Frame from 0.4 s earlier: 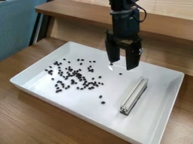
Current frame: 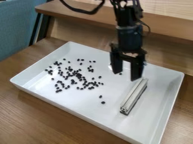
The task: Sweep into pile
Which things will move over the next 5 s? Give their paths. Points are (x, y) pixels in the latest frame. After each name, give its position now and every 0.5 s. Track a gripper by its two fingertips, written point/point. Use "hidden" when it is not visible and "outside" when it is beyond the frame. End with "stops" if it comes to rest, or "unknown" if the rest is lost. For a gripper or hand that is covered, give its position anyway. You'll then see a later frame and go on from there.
silver aluminium bar: (134, 96) (134, 96) (134, 96) (135, 96) (136, 97) (132, 101) (123, 104) (114, 99) (107, 90) (99, 81) (88, 78)
black beans: (74, 77) (74, 77) (74, 77) (74, 77) (74, 77) (74, 77) (74, 77) (74, 76) (74, 76) (73, 75) (69, 74)
black robot gripper: (117, 73)/(135, 81) (117, 80)/(137, 87) (118, 86)/(138, 93) (124, 93)/(141, 99) (131, 97)/(141, 103) (126, 100)/(136, 106) (116, 102)/(124, 109) (108, 98)/(115, 105) (101, 88)/(108, 95) (93, 80)/(100, 86) (82, 76)/(89, 82)

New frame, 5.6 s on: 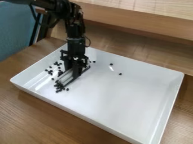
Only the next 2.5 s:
silver aluminium bar: (74, 73) (69, 70) (65, 69) (63, 68) stops
black beans: (65, 72) (61, 72) (58, 72) (57, 72) stops
black robot gripper: (68, 72)/(76, 78) (63, 69)/(71, 75) (59, 68)/(68, 74) (53, 68)/(65, 74) (52, 60)/(67, 64) (57, 50)/(72, 54)

